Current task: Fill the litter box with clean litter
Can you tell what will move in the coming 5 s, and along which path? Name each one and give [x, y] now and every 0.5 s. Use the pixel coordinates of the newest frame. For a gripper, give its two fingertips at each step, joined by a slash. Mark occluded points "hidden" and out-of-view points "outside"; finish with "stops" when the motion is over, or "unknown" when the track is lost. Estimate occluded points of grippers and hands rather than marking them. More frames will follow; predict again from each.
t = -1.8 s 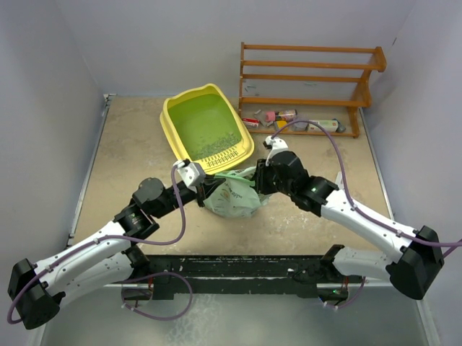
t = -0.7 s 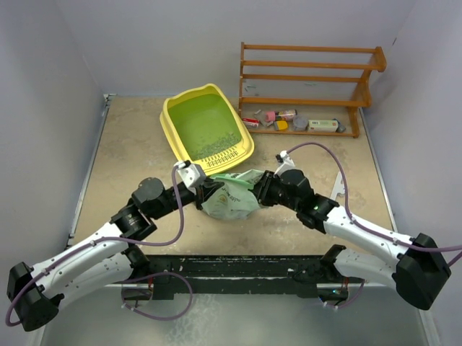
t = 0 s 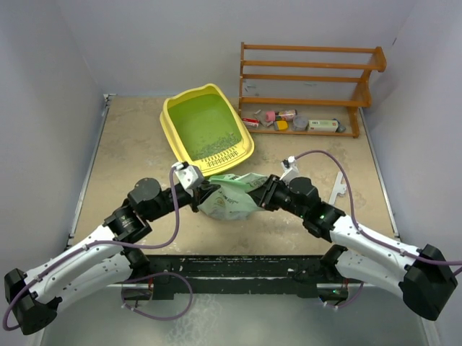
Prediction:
grey metal scoop: [238, 195] [240, 195] [250, 199] [263, 203] [274, 205] [283, 203] [292, 198] [289, 184] [279, 166] [264, 141] [243, 115]
robot's left gripper: [219, 183]/[219, 183] [219, 184]/[219, 184] [217, 186]/[217, 186] [209, 192]/[209, 192] [207, 193]/[207, 193] [205, 197]/[205, 197] [207, 196]/[209, 199] [206, 193]/[214, 207] [191, 171]/[202, 185] [174, 158]/[188, 167] [167, 158]/[183, 166]
robot's right gripper: [243, 196]/[246, 197] [250, 195]/[253, 196] [264, 198]/[266, 199] [283, 203]/[285, 204] [294, 206]/[296, 207] [302, 205]/[304, 206] [312, 200]/[314, 202] [311, 189]/[312, 191] [299, 168]/[302, 170] [280, 139]/[283, 142] [270, 108]/[273, 111]

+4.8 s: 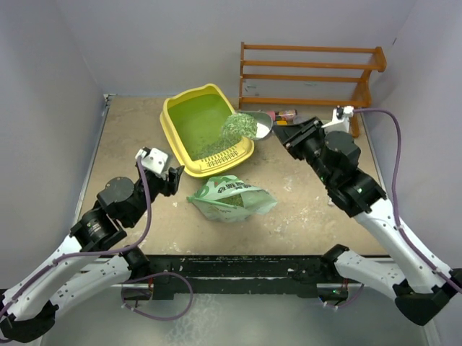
grey metal scoop: [256, 126] [230, 103] [217, 91] [221, 92] [226, 92] [227, 89] [226, 108] [285, 131] [303, 188] [293, 203] [283, 198]
robot's left gripper: [168, 156]/[184, 165] [162, 159]/[179, 167] [156, 159]/[172, 166] [157, 160]/[173, 166] [155, 159]/[172, 166] [160, 159]/[176, 166] [161, 159]/[177, 166] [175, 164]/[191, 176] [197, 180]/[206, 197] [189, 188]/[199, 207] [185, 189]/[196, 210]
robot's right gripper: [275, 126]/[278, 129] [248, 99]/[251, 102] [232, 85]/[236, 87] [233, 81]/[237, 82] [237, 83]/[241, 83] [229, 80]/[234, 78] [225, 98]/[230, 95] [293, 105]/[300, 103] [319, 190]/[324, 189] [301, 193]/[307, 192] [292, 188]/[297, 187]

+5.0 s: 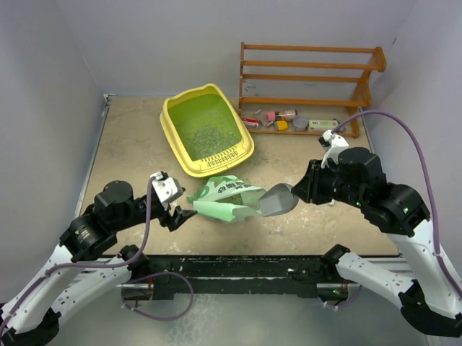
grey metal scoop: [284, 198] [281, 196] [277, 195] [271, 181] [268, 192] [260, 189] [255, 185] [252, 184] [248, 186] [243, 185] [240, 185]
robot's left gripper: [187, 190]/[197, 210] [186, 193]/[196, 215] [205, 183]/[214, 201] [220, 185]/[226, 203] [224, 194]/[224, 194] [226, 192]/[226, 192] [231, 185]/[231, 185] stops
robot's right gripper: [293, 188]/[298, 187] [291, 186]/[296, 185] [284, 184]/[289, 183] [279, 170]/[284, 169] [275, 182]/[280, 180] [264, 179]/[269, 177] [258, 174]/[263, 173] [258, 175]/[263, 174] [248, 180]/[253, 178] [241, 176]/[245, 174] [238, 178]/[242, 177]

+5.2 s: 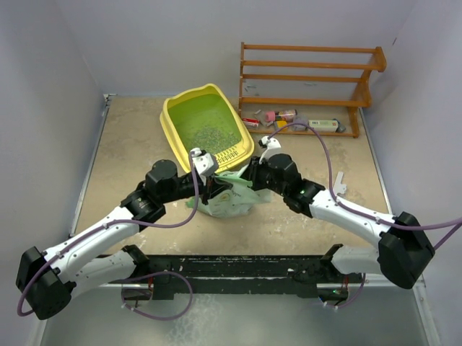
light green litter bag: [231, 193] [229, 198] [228, 200] [226, 202] stops
grey metal scoop: [240, 186] [240, 191] [239, 195] [235, 197] [232, 199] [235, 200] [244, 199] [261, 201] [278, 202] [290, 200] [298, 194]
robot's left gripper: [232, 184]/[232, 184] [230, 187]/[230, 187] [228, 191]/[228, 191] [224, 194]/[224, 194] [223, 194]/[223, 194] [221, 189]/[224, 198] [222, 187]/[226, 201] [215, 180]/[222, 197] [208, 173]/[217, 191] [204, 171]/[215, 188] [200, 169]/[212, 186]
robot's right gripper: [237, 180]/[241, 179] [238, 188]/[241, 187] [241, 196]/[244, 196] [236, 198]/[239, 199] [238, 196]/[241, 197] [245, 198]/[247, 199] [258, 195]/[259, 197] [280, 196]/[281, 197] [295, 199]/[297, 201] [310, 196]/[311, 198] [318, 193]/[319, 195]

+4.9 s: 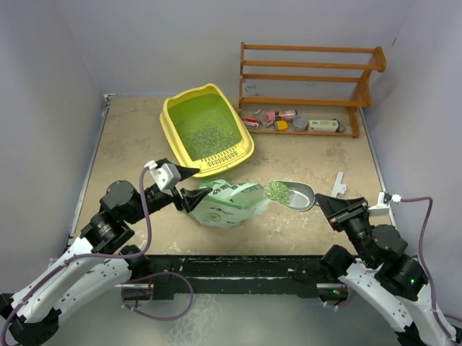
grey metal scoop: [297, 197] [299, 185] [289, 163] [273, 140] [258, 117] [230, 96] [219, 86] [221, 97] [229, 103] [231, 97] [276, 124]
robot's right gripper: [316, 194]/[317, 196] [319, 183]/[320, 185] [309, 159]/[310, 162] [291, 135]/[293, 138] [275, 113]/[278, 116] [245, 85]/[248, 88] [230, 72]/[233, 74] [229, 82]/[233, 83] [232, 91]/[236, 90] [226, 86]/[231, 85] [290, 95]/[296, 93]

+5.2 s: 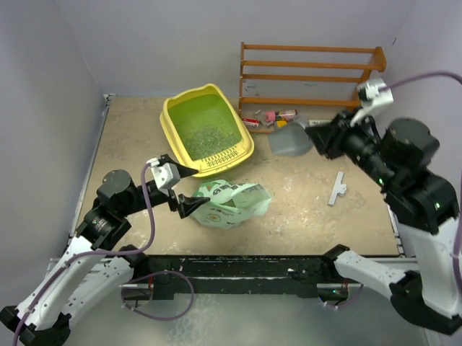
grey metal scoop: [297, 138] [290, 186] [279, 188] [270, 189] [261, 190] [251, 190] [244, 190] [238, 192] [235, 194] [233, 197] [231, 198]
robot's left gripper: [199, 172]/[210, 197] [193, 186]/[202, 211] [191, 187]/[201, 212] [209, 187]/[216, 204] [214, 193]/[214, 193] [213, 194]/[213, 194] [213, 189]/[213, 189] stops
robot's right gripper: [305, 125]/[311, 123] [297, 179]/[301, 178] [286, 175]/[290, 175] [277, 174]/[281, 173] [268, 178]/[272, 177] [251, 180]/[255, 179] [246, 179]/[250, 177] [239, 181]/[244, 179] [233, 186]/[237, 184] [230, 192]/[234, 191] [235, 197]/[238, 198]

